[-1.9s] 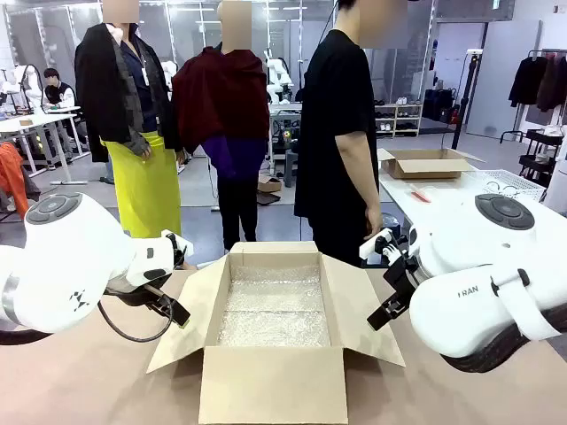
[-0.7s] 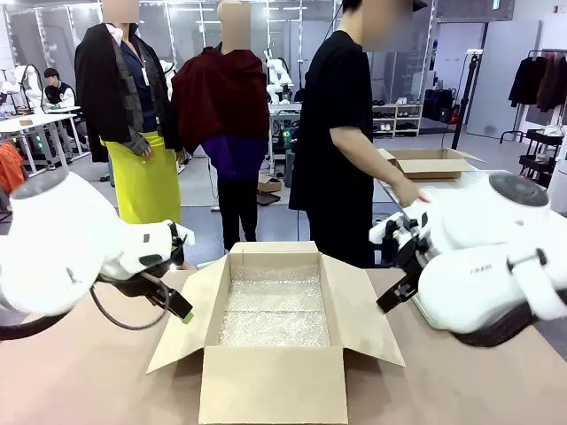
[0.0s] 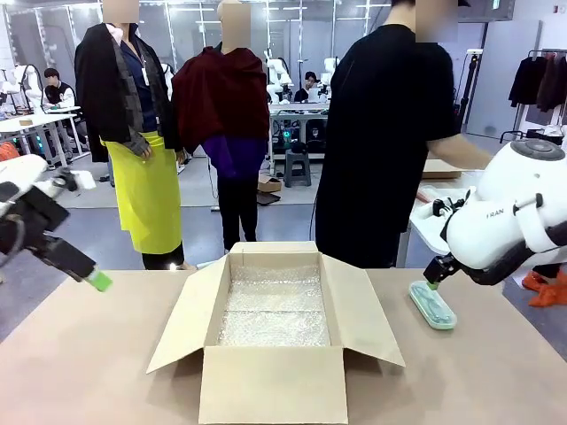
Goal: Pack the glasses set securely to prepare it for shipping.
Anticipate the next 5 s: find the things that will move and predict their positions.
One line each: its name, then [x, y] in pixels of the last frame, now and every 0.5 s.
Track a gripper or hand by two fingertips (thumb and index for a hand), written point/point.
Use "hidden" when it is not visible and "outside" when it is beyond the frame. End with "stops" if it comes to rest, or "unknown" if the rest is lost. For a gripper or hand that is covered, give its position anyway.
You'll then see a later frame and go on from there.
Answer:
green glasses case: [432, 305] [432, 305] [432, 305] [432, 305] [433, 305] [431, 294] [421, 265] [379, 228] [303, 243] [280, 258] [280, 258]
pink glasses case: hidden [431, 179] [420, 171] [421, 160] [419, 153] [418, 152] [418, 151] hidden hidden hidden hidden
hand on the left: [509, 170]/[516, 179] [499, 177]/[505, 186] [494, 143]/[496, 152] [441, 154]/[439, 162] [424, 154]/[419, 162] [424, 158]/[418, 166] [426, 160]/[420, 169] [423, 159]/[418, 168] [427, 160]/[422, 171] [421, 171]/[413, 181] [399, 162]/[393, 171]
hand on the right: [418, 189]/[423, 197] outside outside [406, 159]/[401, 166] [400, 157]/[397, 165] [402, 152]/[403, 162] [405, 150]/[408, 159] outside outside outside outside
robot's right gripper: [465, 275]/[432, 287] [462, 291]/[430, 300] [452, 301]/[421, 308] [445, 308]/[413, 312] [431, 312]/[421, 313] [437, 309]/[415, 310] [431, 267]/[410, 271] [380, 230]/[364, 241] [300, 245]/[296, 260] [278, 258]/[278, 273] [278, 258]/[277, 272]

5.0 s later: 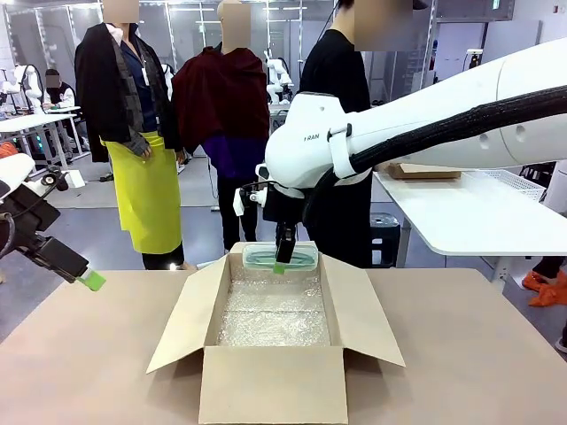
green glasses case: [280, 258] [274, 274] [272, 290] [274, 299] stops
pink glasses case: hidden hidden hidden hidden [378, 232] [373, 251] [402, 256] [424, 281] [433, 294] stops
hand on the left: [399, 162]/[393, 171] outside outside outside [386, 230]/[379, 239] [377, 248]/[371, 258] [403, 252]/[403, 266] [423, 274]/[430, 292] [433, 285]/[443, 305] [410, 240]/[404, 253] [383, 231]/[371, 239]
robot's right gripper: [278, 258]/[277, 272] [273, 275]/[273, 290] [269, 288]/[269, 304] [272, 286]/[272, 306] [275, 284]/[274, 304] [274, 285]/[273, 305] [277, 277]/[276, 297] [325, 228]/[315, 248] [416, 242]/[392, 262] [513, 271]/[474, 280] [522, 276]/[480, 284]

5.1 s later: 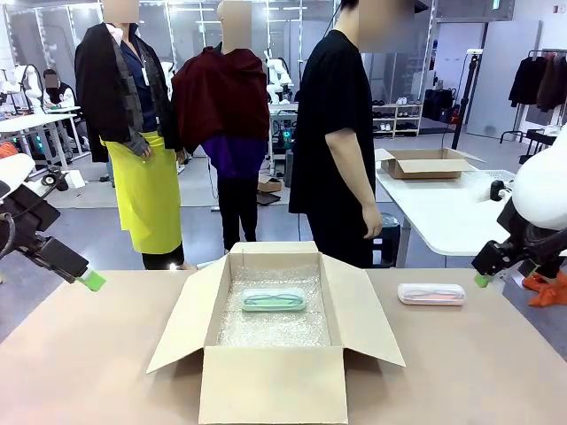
clear bubble wrap sheet: [447, 212] [447, 212] [447, 212] [443, 215] [429, 216] [413, 211] [406, 200] [415, 194] [437, 200] [456, 208] [452, 206]
hand on the left: [378, 232]/[365, 238] [384, 228]/[372, 235] [413, 215]/[414, 223] [423, 217]/[431, 225] [419, 205]/[419, 214] [409, 186]/[409, 195] [408, 198]/[406, 208] [421, 207]/[418, 218] [458, 212]/[456, 223] [497, 228]/[490, 240] [474, 220]/[468, 229]
hand on the right: outside [382, 183]/[380, 192] outside outside outside [392, 171]/[400, 174] [398, 170]/[407, 172] [404, 169]/[414, 170] outside outside outside
robot's right gripper: [522, 276]/[481, 283] [523, 276]/[481, 283] [496, 264]/[459, 270] [458, 245]/[425, 248] [448, 233]/[423, 243] [435, 235]/[438, 252] [429, 258]/[441, 274] [425, 275]/[436, 292] [418, 283]/[427, 301] [416, 291]/[423, 307] [418, 290]/[423, 303]

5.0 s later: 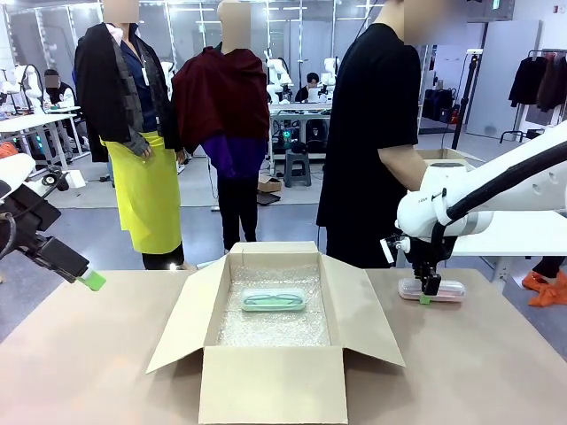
pink glasses case: [431, 290] [439, 261] [432, 243] [379, 234] [343, 253] [307, 273] [279, 292] [282, 309] [287, 320] [285, 328] [285, 328]
open brown cardboard box: [426, 164] hidden [426, 164] [426, 164] [431, 172] [436, 181] [440, 188] stops
clear bubble wrap sheet: [452, 206] [430, 204] [412, 195] [439, 189] [450, 154] [461, 120] [468, 98] [458, 123] hidden hidden hidden
hand on the left: [474, 220]/[468, 229] [440, 211]/[437, 220] [420, 208]/[416, 217] [436, 178]/[432, 189] [439, 139]/[439, 149] [442, 100]/[445, 110] [446, 74]/[452, 82] [450, 96]/[459, 101] outside outside outside
robot's right gripper: [418, 290]/[423, 303] [426, 262]/[430, 275] [422, 245]/[421, 257] [371, 235]/[368, 248] [310, 257]/[304, 271] [273, 278]/[264, 293] [273, 293]/[264, 307] [276, 310]/[268, 325] [281, 311]/[271, 331] [278, 304]/[268, 326] [279, 305]/[269, 326]

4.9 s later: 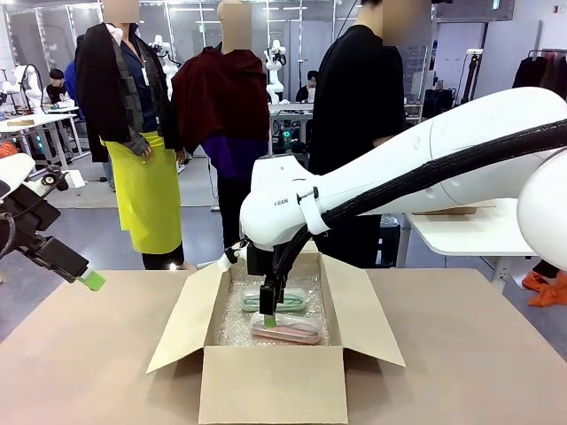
hand on the left: outside outside outside [431, 184]/[435, 190] [428, 184]/[433, 190] [429, 183]/[433, 190] [415, 183]/[411, 194] [377, 216]/[366, 225] [369, 252]/[354, 257] [389, 252]/[377, 259] [371, 259]/[360, 266]
robot's left gripper: [101, 286]/[80, 277] [101, 286]/[80, 277] [101, 286]/[80, 277] [106, 268]/[81, 271] [133, 265]/[107, 286] [139, 269]/[114, 296] [142, 270]/[117, 297] [142, 270]/[117, 297] [146, 280]/[129, 310] [157, 289]/[143, 320] [171, 298]/[157, 329]
robot's right gripper: [279, 304]/[269, 326] [279, 305]/[269, 326] [279, 305]/[269, 326] [294, 261]/[281, 281] [343, 234]/[327, 251] [425, 241]/[408, 257] [477, 244]/[460, 262] [472, 247]/[455, 264] stops

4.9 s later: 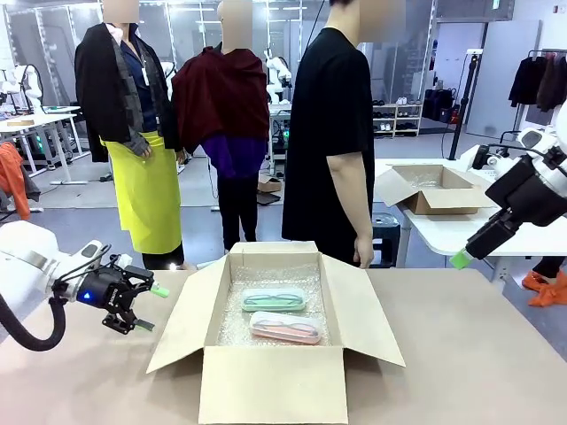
green glasses case: [274, 299] [274, 299] [274, 299] [274, 299] [274, 299] [274, 299] [274, 299] [274, 299] [267, 300] [232, 302] [184, 299]
pink glasses case: [285, 328] [285, 328] [285, 328] [285, 328] [285, 328] [285, 328] [285, 328] [285, 328] [278, 328] [239, 331] [187, 328]
open cardboard box with padding: [275, 324] [275, 324] [274, 324] [273, 324] [272, 323] [271, 323] [270, 322] [270, 322] [262, 323] [219, 327] [163, 324]
hand on the left: [369, 263]/[359, 270] [378, 245]/[365, 251] stops
robot's left gripper: [169, 297]/[155, 327] [177, 303]/[164, 334] [182, 303]/[171, 337] [179, 297]/[172, 326] [179, 302]/[176, 317] [173, 301]/[173, 302] [171, 297]/[171, 298] [171, 297]/[171, 298] [167, 296]/[167, 297] [121, 300]/[121, 301] [64, 292]/[64, 293]

